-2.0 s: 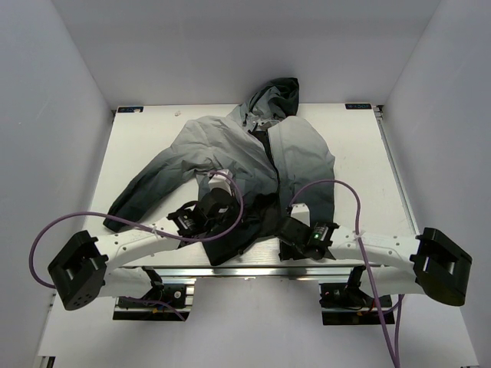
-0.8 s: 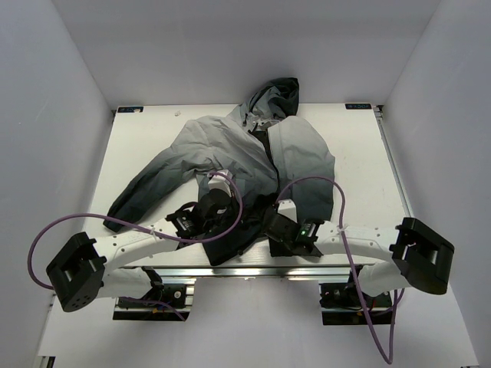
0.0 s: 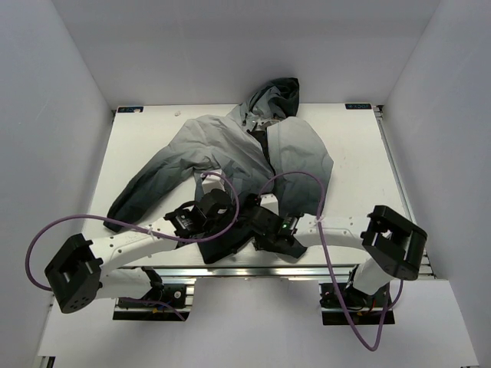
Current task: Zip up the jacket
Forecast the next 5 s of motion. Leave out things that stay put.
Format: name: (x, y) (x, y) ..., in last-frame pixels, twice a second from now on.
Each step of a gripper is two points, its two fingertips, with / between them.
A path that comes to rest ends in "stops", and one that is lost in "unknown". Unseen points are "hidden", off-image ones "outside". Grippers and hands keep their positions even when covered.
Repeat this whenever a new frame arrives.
left gripper: (241, 217)/(238, 224) (244, 209)/(242, 215) (254, 192)/(255, 197) (264, 183)/(264, 186) (266, 182)/(267, 186) (264, 180)/(265, 184) stops
right gripper: (252, 235)/(255, 244) (285, 225)/(287, 232) (281, 206)/(281, 211) (279, 194)/(277, 199) (283, 182)/(282, 187) (285, 186)/(283, 190) (280, 189)/(279, 193) (279, 188)/(277, 192) stops

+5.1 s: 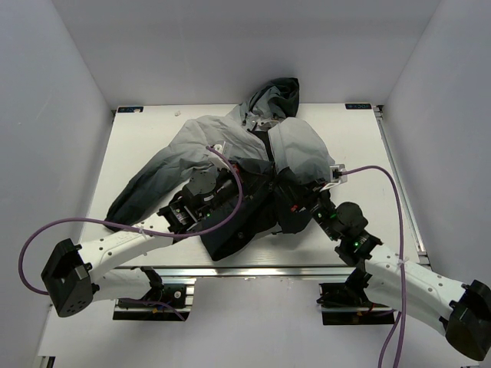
left gripper: (265, 177)/(266, 181) (265, 177)/(266, 181) (265, 177)/(267, 181) (267, 181)/(268, 185) (269, 187)/(269, 191) (268, 193)/(268, 197) (266, 209)/(264, 212) (266, 211)/(263, 214) stops
right gripper: (278, 185)/(277, 189) (279, 184)/(278, 189) (279, 185)/(277, 189) (279, 184)/(278, 189) (279, 185)/(278, 189) (280, 190)/(279, 194) (285, 207)/(287, 214) (280, 214)/(282, 221) (274, 220)/(277, 229) (266, 220)/(269, 227) (261, 219)/(263, 225)

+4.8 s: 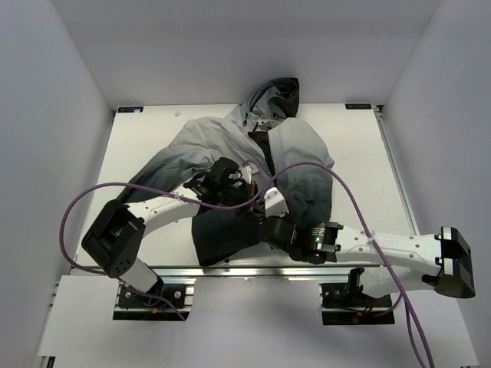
left gripper: (265, 214)/(262, 217) (265, 213)/(262, 216) (265, 213)/(262, 216) (265, 213)/(262, 216) (265, 213)/(262, 216) (269, 206)/(260, 214) (279, 207)/(276, 213) (284, 206)/(282, 211) (287, 204)/(286, 210) (288, 204)/(287, 209) (274, 207)/(273, 212)
right gripper: (261, 219)/(262, 225) (262, 219)/(263, 225) (264, 219)/(265, 225) (263, 219)/(265, 225) (262, 219)/(264, 225) (269, 216)/(270, 222) (281, 204)/(283, 209) (285, 199)/(287, 204) (285, 197)/(288, 202) (285, 194)/(287, 198) (277, 188)/(279, 192)

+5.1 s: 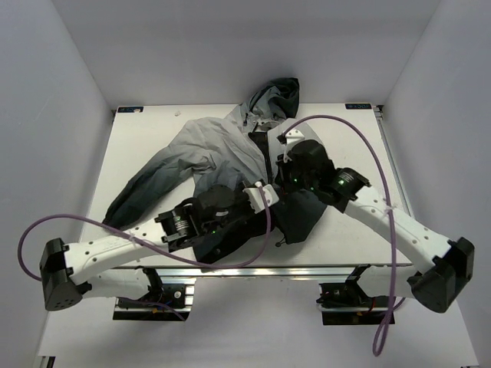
left gripper: (272, 207)/(272, 212) (267, 212)/(266, 217) (266, 214)/(264, 220) (266, 216)/(265, 222) (259, 223)/(255, 228) (240, 226)/(232, 232) (220, 203)/(211, 211) (211, 175)/(202, 186) (209, 183)/(197, 195) (222, 205)/(216, 212) (231, 217)/(229, 222)
right gripper: (276, 188)/(278, 192) (277, 188)/(280, 193) (273, 199)/(281, 209) (274, 210)/(285, 229) (276, 216)/(289, 238) (278, 233)/(290, 252) (273, 228)/(283, 248) (265, 207)/(271, 230) (262, 197)/(263, 220) (265, 195)/(262, 218) (265, 195)/(261, 218)

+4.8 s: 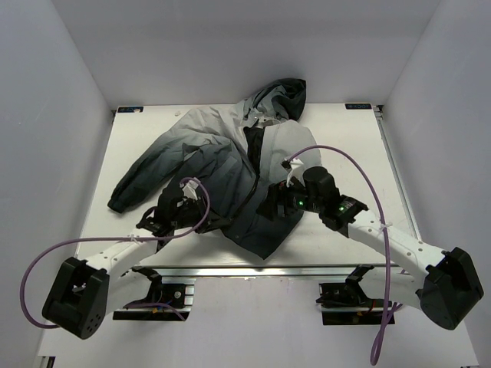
grey gradient hooded jacket: (233, 167) (233, 166) (233, 166) (233, 166) (233, 166) (233, 166) (233, 166) (232, 167) (228, 171) (227, 179) (228, 182)
left gripper: (231, 219)/(229, 224) (231, 213)/(230, 217) (234, 209)/(233, 214) (235, 209)/(234, 213) (235, 209)/(234, 213) (235, 209)/(234, 213) (234, 209)/(234, 214) (230, 213)/(229, 217) (218, 224)/(217, 229) (212, 244)/(210, 248) (211, 252)/(209, 257)
right gripper: (266, 193)/(262, 216) (262, 198)/(259, 223) (251, 203)/(252, 225) (245, 205)/(248, 224) (241, 207)/(245, 221) (239, 207)/(243, 217) (239, 208)/(242, 215) (240, 206)/(242, 210) (241, 191)/(244, 194) (252, 152)/(256, 154) (263, 132)/(267, 134)

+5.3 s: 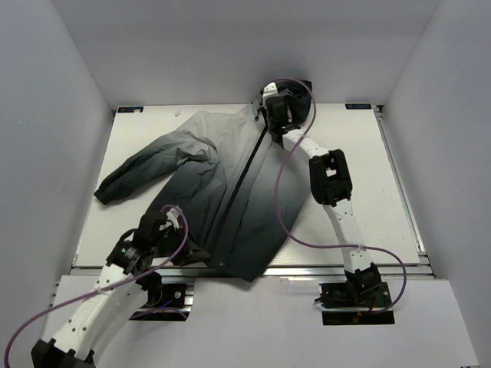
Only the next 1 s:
left gripper: (210, 255)/(209, 259) (203, 203)/(183, 214) (170, 139)/(152, 152)
right gripper: (266, 125)/(270, 126) (275, 102)/(281, 117) (319, 183)/(336, 191)

